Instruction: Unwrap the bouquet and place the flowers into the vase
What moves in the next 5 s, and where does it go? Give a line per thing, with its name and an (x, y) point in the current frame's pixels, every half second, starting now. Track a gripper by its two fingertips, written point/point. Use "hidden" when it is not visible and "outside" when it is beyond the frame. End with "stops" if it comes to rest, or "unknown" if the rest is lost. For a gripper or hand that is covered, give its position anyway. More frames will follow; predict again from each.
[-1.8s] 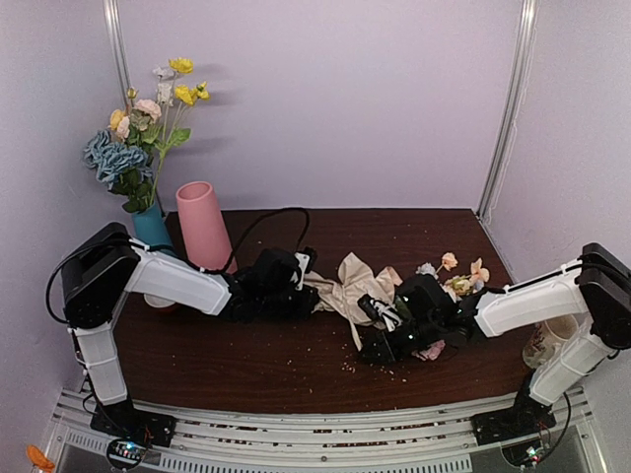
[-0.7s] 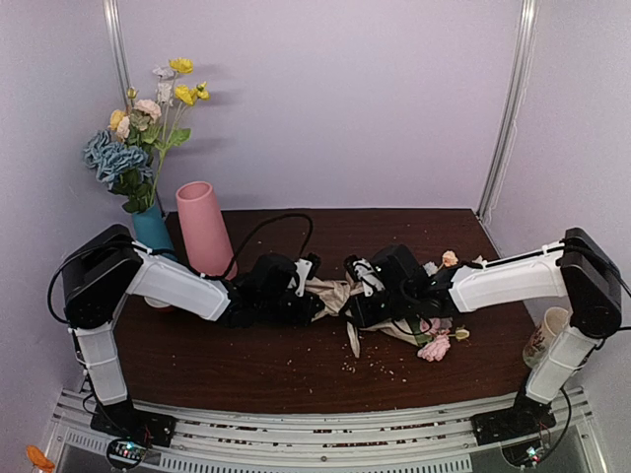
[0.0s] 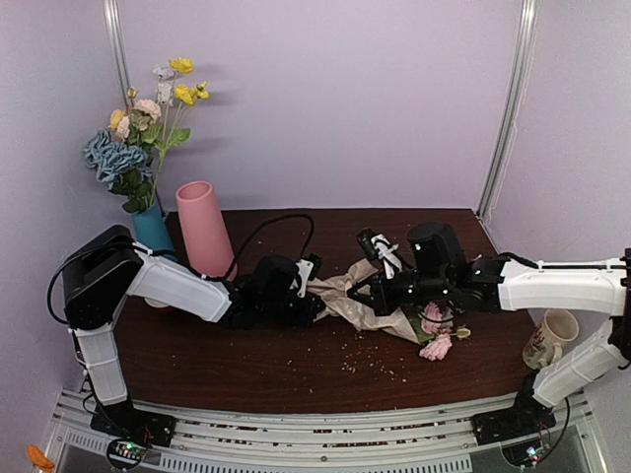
cream ribbon: (343, 296) (344, 330) (347, 335) (350, 337) (362, 319) (376, 285) (383, 289) (372, 313) (362, 360) (363, 365) (363, 359)
peach wrapping paper: (350, 302) (350, 302) (351, 302) (352, 303) (353, 302) (354, 302) (355, 302) (355, 302) (355, 302) (350, 298) (338, 292)
white flower stem: (389, 305) (389, 305) (389, 305) (389, 305) (389, 305) (389, 305) (389, 305) (389, 305) (389, 305) (389, 299) (381, 283)
peach flower stem: (398, 286) (398, 286) (398, 286) (398, 286) (398, 286) (398, 286) (398, 286) (398, 286) (398, 286) (398, 284) (380, 270)
pink flower stem: (384, 322) (384, 322) (385, 322) (387, 322) (387, 321) (386, 321) (386, 321) (386, 321) (386, 321) (386, 319) (378, 309)
blue flower stem: (383, 291) (383, 291) (383, 291) (383, 291) (383, 291) (383, 291) (383, 291) (383, 291) (383, 291) (383, 289) (372, 277)
right gripper: (347, 292)/(350, 296) (348, 302)/(352, 308) (348, 306)/(352, 314) (347, 310)/(353, 319) (355, 286)/(359, 291) (382, 247)/(384, 252) (393, 240)/(395, 245) (373, 258)/(376, 264) (354, 317)/(362, 330) (371, 329)/(378, 345) (372, 310)/(378, 325)

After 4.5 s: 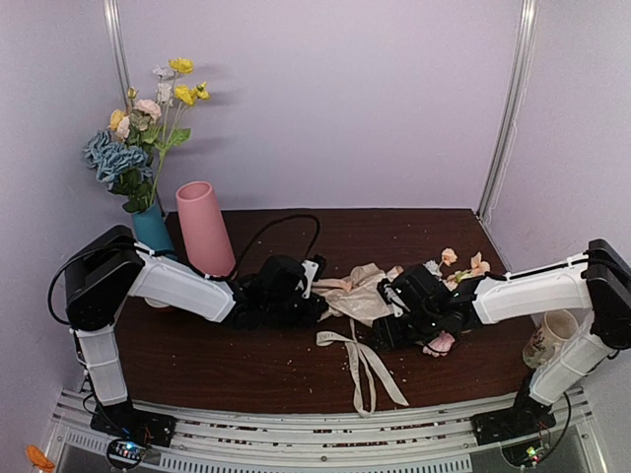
cream ribbon: (363, 366) (363, 359) (363, 351) (363, 351) (363, 351) (369, 358) hidden hidden hidden hidden hidden
peach wrapping paper: (350, 298) (337, 292) (329, 289) (326, 291) (326, 292) (336, 300) (340, 310) (340, 319) (340, 329) stops
white flower stem: (389, 299) (381, 282) (363, 269) (363, 269) (363, 269) (363, 269) (364, 269) stops
peach flower stem: (398, 284) (379, 269) (355, 260) stops
pink flower stem: (386, 319) (378, 308) (367, 296) (367, 295) (367, 295) (369, 293) (370, 292) (371, 291) stops
blue flower stem: (383, 289) (371, 276) (352, 268) stops
left gripper: (323, 314)/(321, 298) (318, 321)/(320, 304) (315, 323)/(325, 305) (305, 303)/(318, 286) (311, 292)/(319, 283) (331, 315)/(335, 311) (335, 328)/(340, 324) (331, 330)/(337, 325) (327, 332)/(334, 326) (317, 316)/(324, 309) (310, 298)/(317, 289)
right gripper: (373, 330)/(380, 346) (372, 308)/(378, 323) (379, 291)/(384, 305) (391, 279)/(398, 294) (396, 270)/(407, 287) (382, 250)/(391, 261) (375, 268)/(382, 276) (375, 306)/(381, 313) (375, 344)/(381, 350) stops

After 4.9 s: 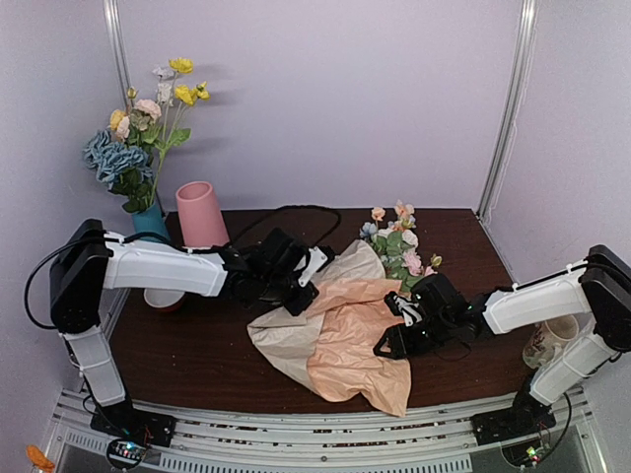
peach wrapping paper: (340, 330) (347, 316) (353, 303) (359, 291) (355, 294) (351, 294) (350, 295) (350, 299) (350, 303) (335, 307) (327, 310)
white flower stem: (367, 270) (375, 269) (382, 269) (389, 268) stops
peach flower stem: (355, 260) (364, 259) (374, 257) (383, 256) stops
pink flower stem: (373, 290) (380, 286) (388, 283) (394, 280) stops
blue flower stem: (352, 268) (361, 267) (370, 266) (378, 265) stops
left gripper: (309, 303)/(317, 294) (314, 285)/(320, 276) (319, 267)/(323, 258) (321, 252)/(324, 243) (298, 257)/(301, 248) (285, 256)/(288, 248) (287, 240)/(287, 227) (282, 223)/(282, 206) (269, 206)/(271, 191) (264, 207)/(268, 194) (277, 219)/(281, 211)
right gripper: (375, 350)/(381, 356) (389, 341)/(394, 348) (403, 332)/(408, 339) (413, 321)/(418, 329) (386, 297)/(394, 306) (351, 293)/(359, 301) (334, 302)/(341, 307) (305, 308)/(311, 313) (271, 332)/(278, 338) (253, 367)/(268, 375) (266, 346)/(292, 356)

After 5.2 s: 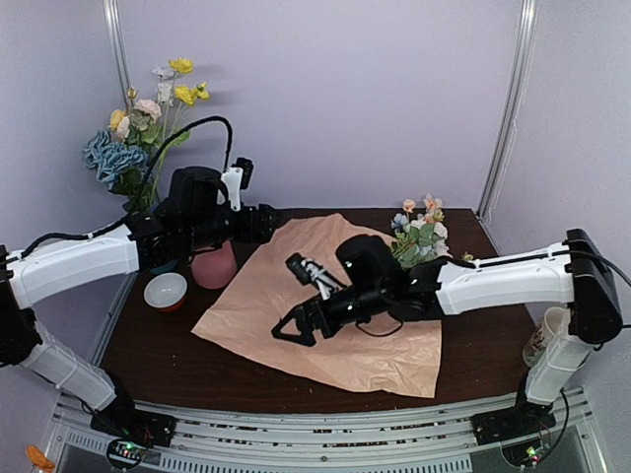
white flower stem: (389, 268) (389, 268) (389, 268) (389, 268) (388, 269) (385, 271) (381, 274) (378, 275) stops
peach flower stem: (383, 256) (383, 256) (383, 256) (383, 256) (381, 256) (378, 257) (371, 260) stops
pink flower stem: (394, 280) (394, 280) (394, 280) (394, 280) (394, 280) (393, 283) (389, 287) (388, 291) stops
left gripper: (282, 224)/(286, 217) (320, 245)/(326, 237) (357, 267)/(366, 257) (361, 279)/(372, 270) (359, 286)/(371, 276) (355, 285)/(367, 273) (351, 280)/(364, 267) (351, 286)/(365, 274) (353, 295)/(369, 285) stops
right gripper: (273, 332)/(303, 343) (325, 335)/(347, 346) (378, 338)/(392, 350) (402, 312)/(415, 330) (409, 297)/(422, 317) (397, 281)/(409, 301) (375, 256)/(390, 273) (374, 255)/(389, 271) (379, 262)/(394, 278) (385, 265)/(399, 282) (384, 260)/(397, 276)

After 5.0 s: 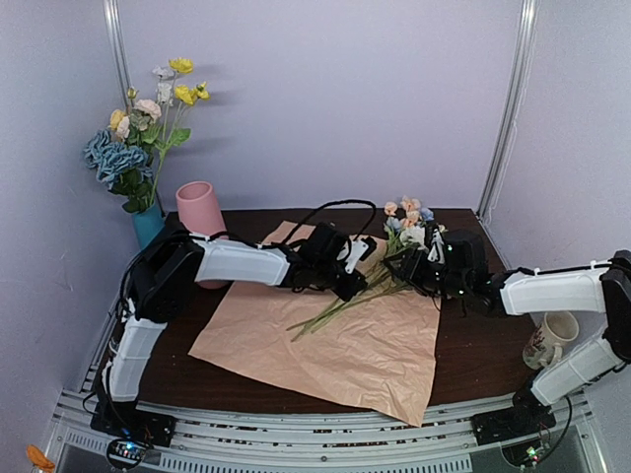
white flower stem: (375, 273) (379, 245) (371, 240) (342, 231) (325, 222) (317, 215) (263, 165) (171, 79) (174, 102) (184, 131) (192, 159)
left gripper: (351, 299)/(367, 286) (352, 274)/(369, 257) (347, 274)/(366, 257) (328, 241)/(336, 228) (318, 226)/(322, 216) (315, 224)/(319, 217) (264, 174)/(267, 168) (175, 86)/(176, 78) (179, 109)/(180, 100) (189, 138)/(189, 130) (198, 165)/(198, 157)
right gripper: (384, 259)/(396, 276) (366, 245)/(373, 252) (359, 236)/(365, 242) (329, 242)/(333, 247) (314, 247)/(324, 245) (309, 250)/(332, 238) (310, 254)/(339, 238) (317, 260)/(345, 243) (319, 264)/(346, 249) (320, 269)/(346, 255) (322, 273)/(347, 260)

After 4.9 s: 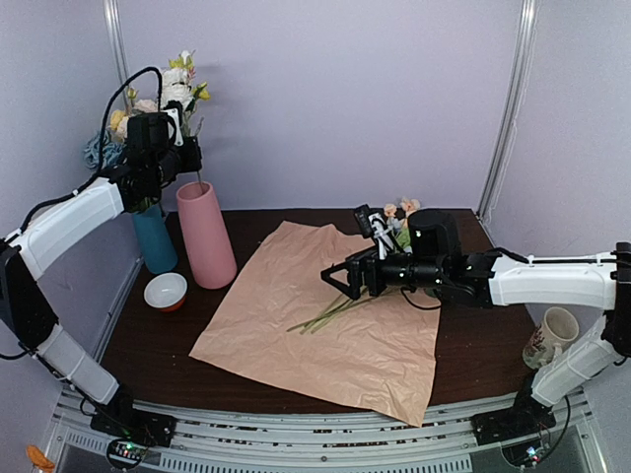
white flower stem: (192, 158) (194, 170) (195, 178) stops
peach flower stem: (369, 262) (369, 262) (369, 262) (369, 262) (369, 262) (365, 257) (357, 246) (344, 237) (317, 232) (291, 227) (292, 225)
left gripper: (198, 165)/(198, 157) (198, 172)/(196, 156) (205, 189)/(203, 168) (223, 219)/(225, 201) (240, 249)/(248, 233) (251, 264)/(261, 250) (255, 265)/(265, 251) (265, 263)/(273, 250) (289, 254)/(294, 245) (312, 246)/(315, 240) (314, 245)/(315, 240)
right gripper: (321, 273)/(347, 260) (323, 274)/(348, 261) (327, 273)/(351, 264) (335, 270)/(357, 270) (343, 267)/(362, 277) (345, 262)/(360, 274) (342, 254)/(351, 263) (334, 254)/(339, 259) (317, 271)/(321, 276) (301, 288)/(304, 293) (301, 287)/(304, 293)

